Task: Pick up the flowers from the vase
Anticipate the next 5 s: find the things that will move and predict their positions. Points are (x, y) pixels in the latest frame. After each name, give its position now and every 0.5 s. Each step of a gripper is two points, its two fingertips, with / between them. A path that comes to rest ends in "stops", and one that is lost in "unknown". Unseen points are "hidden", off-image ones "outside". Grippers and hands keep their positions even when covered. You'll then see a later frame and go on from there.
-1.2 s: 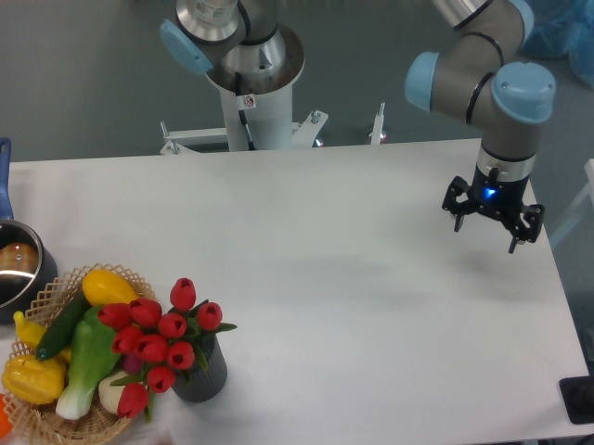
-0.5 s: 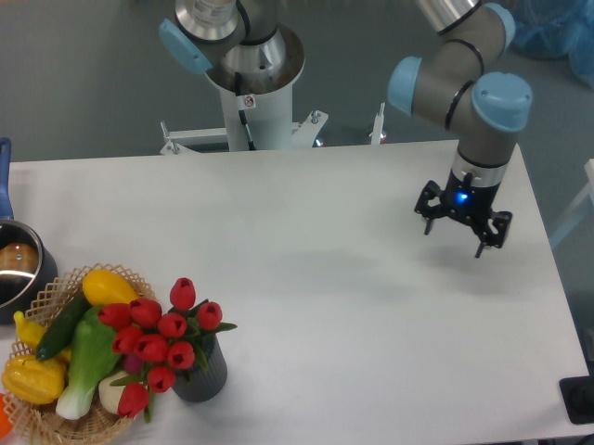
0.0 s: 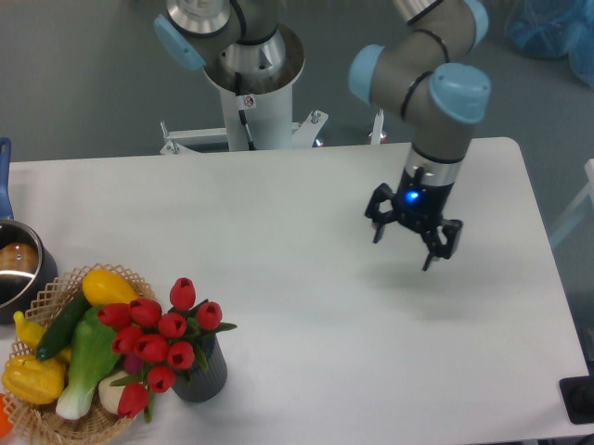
red tulip bouquet: (162, 342) (162, 342) (162, 342) (162, 342) (162, 342) (162, 342) (161, 342) (159, 345) (159, 348) (169, 334) (183, 315)
gripper: (423, 267)/(378, 241) (377, 258)/(331, 233) (335, 269)/(286, 237) (322, 272)/(271, 236) (275, 322)/(230, 276) (249, 343)/(208, 294) (223, 353)/(185, 302) (179, 335)/(167, 318) (178, 322)/(178, 322) (185, 309)/(185, 309) (198, 288)/(198, 288)

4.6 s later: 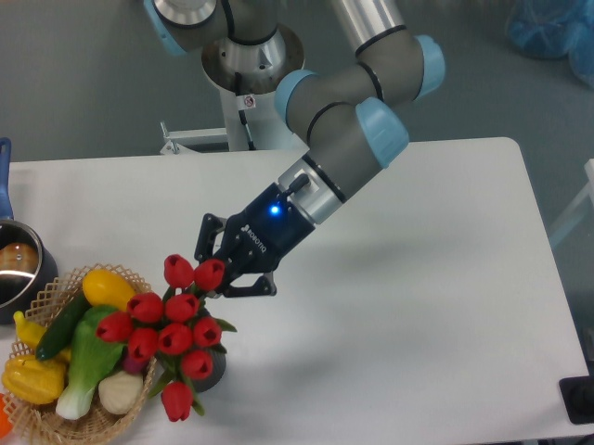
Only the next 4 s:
red tulip bouquet: (172, 331) (186, 311) (203, 289) (221, 267) (237, 241) (277, 257) (335, 273) (416, 268) (479, 263)
gripper: (188, 304)/(188, 304) (198, 285)/(198, 285) (209, 269)/(209, 269) (218, 253)/(218, 253) (230, 229)/(230, 229) (256, 219)/(256, 219) (320, 254)/(320, 254) (428, 243)/(428, 243) (472, 233)/(472, 233)

